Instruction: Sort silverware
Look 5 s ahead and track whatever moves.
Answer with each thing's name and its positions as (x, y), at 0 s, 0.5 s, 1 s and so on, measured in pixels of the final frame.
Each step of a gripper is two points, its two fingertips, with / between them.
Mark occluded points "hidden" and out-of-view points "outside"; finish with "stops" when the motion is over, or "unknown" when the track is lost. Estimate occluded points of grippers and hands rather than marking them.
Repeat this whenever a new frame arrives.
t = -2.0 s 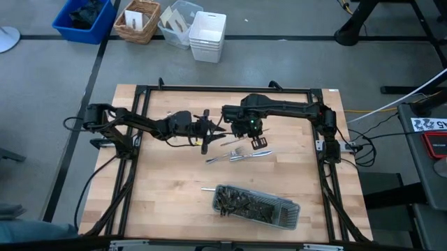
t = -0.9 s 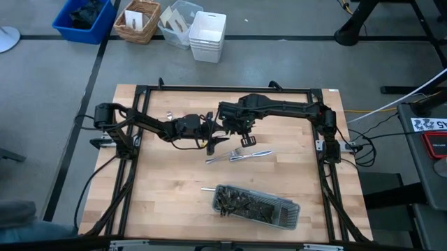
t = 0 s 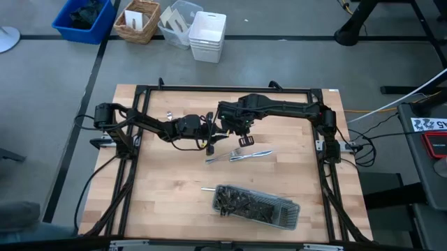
robot's right gripper: (238, 130)/(237, 128) (248, 128)/(248, 125) (260, 118)/(260, 114) (267, 117)/(268, 113) (258, 128)/(259, 125) (261, 130)/(261, 127) (261, 130)/(262, 127) (259, 125)/(260, 122) (259, 124)/(261, 117) (254, 125)/(255, 117) (250, 126)/(250, 118)

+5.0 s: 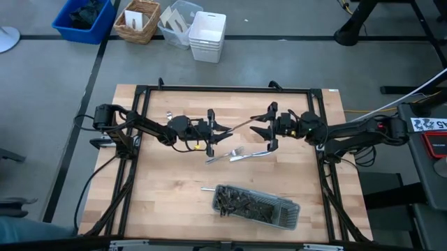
slim silver knife: (240, 125) (240, 126) (242, 128) (255, 130) (267, 133) (279, 136) (281, 178) (281, 199) (277, 203) (274, 205) (273, 207)
robot's right gripper: (250, 126)/(250, 118) (243, 128)/(243, 119) (242, 125)/(242, 124) (245, 124)/(245, 123) (257, 122)/(257, 121) (279, 132)/(279, 132) (294, 156)/(294, 156) (293, 187)/(293, 187) (281, 190)/(281, 190) (282, 198)/(282, 198) (276, 201)/(275, 200)

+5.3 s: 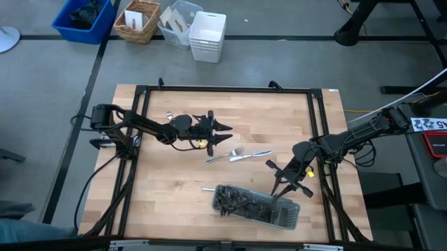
silver spoon: (172, 126) (172, 126) (172, 126) (172, 126) (172, 126) (172, 126) (169, 125) (167, 124) (177, 123) (196, 130) (213, 150)
robot's left gripper: (233, 129)/(233, 135) (204, 123)/(207, 126) (169, 127)/(174, 128) (165, 122)/(171, 122) (166, 121)/(172, 121) (168, 119)/(173, 119) (167, 118)/(170, 118) (167, 119)/(169, 119) (173, 119)/(173, 119) (204, 113)/(204, 113) (218, 131)/(218, 131)
robot's right gripper: (275, 200)/(271, 197) (280, 199)/(275, 195) (292, 181)/(288, 175) (290, 148)/(289, 142) (287, 152)/(286, 146) (284, 154)/(283, 148) (284, 154)/(283, 148) (284, 156)/(283, 150) (284, 156)/(283, 151) (279, 159)/(277, 154) (269, 157)/(269, 152)

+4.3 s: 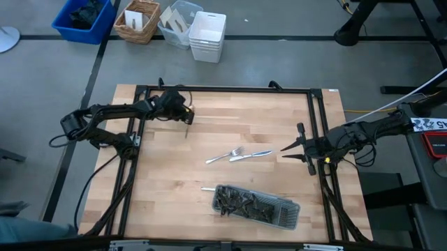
silver spoon: (189, 121) (206, 142) (224, 163) (237, 186) (236, 195) (233, 197) (229, 199) (227, 199) (226, 197) stops
robot's left gripper: (191, 116)/(191, 116) (217, 121)/(217, 121) (220, 151)/(220, 151) (240, 186)/(240, 186) (244, 197)/(244, 197) (243, 201)/(243, 201) (239, 210)/(239, 210) (241, 209)/(241, 209) (242, 206)/(241, 208) stops
robot's right gripper: (282, 157)/(281, 152) (273, 160)/(272, 155) (263, 155)/(262, 149) (258, 154)/(257, 149) (248, 164)/(247, 158) (247, 164)/(247, 158) (247, 165)/(247, 159) (247, 165)/(247, 159) (249, 172)/(248, 166) stops

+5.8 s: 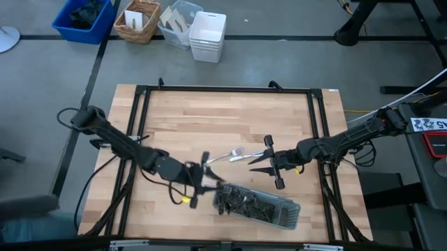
silver fork: (225, 155) (225, 155) (225, 155) (225, 155) (225, 155) (225, 155) (225, 156) (226, 156) (225, 155) (226, 147) (227, 136)
robot's left gripper: (227, 184)/(225, 190) (212, 142)/(213, 147) (206, 146)/(207, 151) (212, 145)/(213, 147) (215, 143)/(215, 145) (222, 147)/(222, 151) (226, 154)/(226, 160) (223, 154)/(223, 160) (222, 154)/(223, 155) (225, 146)/(225, 146) (227, 135)/(227, 136)
robot's right gripper: (249, 170)/(248, 165) (255, 143)/(256, 138) (256, 134)/(257, 129) (257, 134)/(258, 129) (259, 138)/(260, 134) stops

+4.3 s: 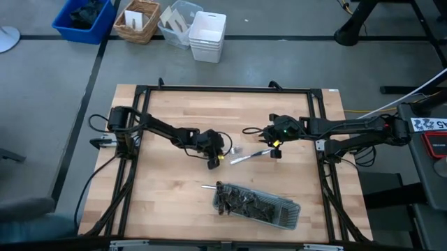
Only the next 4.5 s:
silver fork: (224, 153) (227, 140) (229, 138) (228, 153) (230, 160) (231, 161) (226, 169) (225, 185) (235, 200) (235, 202)
robot's left gripper: (222, 152)/(222, 152) (226, 139)/(226, 139) (228, 138)/(228, 138) (230, 153)/(230, 153) (236, 161)/(236, 162) (238, 156)/(238, 156) (235, 163)/(235, 163) (233, 188)/(233, 188) (243, 205)/(243, 205) (240, 207)/(240, 207)
robot's right gripper: (259, 141)/(259, 136) (259, 141)/(259, 136) (252, 136)/(252, 131) (244, 141)/(244, 136) (247, 148)/(247, 143) (232, 149)/(232, 143) (233, 148)/(233, 142) (242, 148)/(242, 142) (243, 151)/(243, 146) (243, 151)/(243, 146)

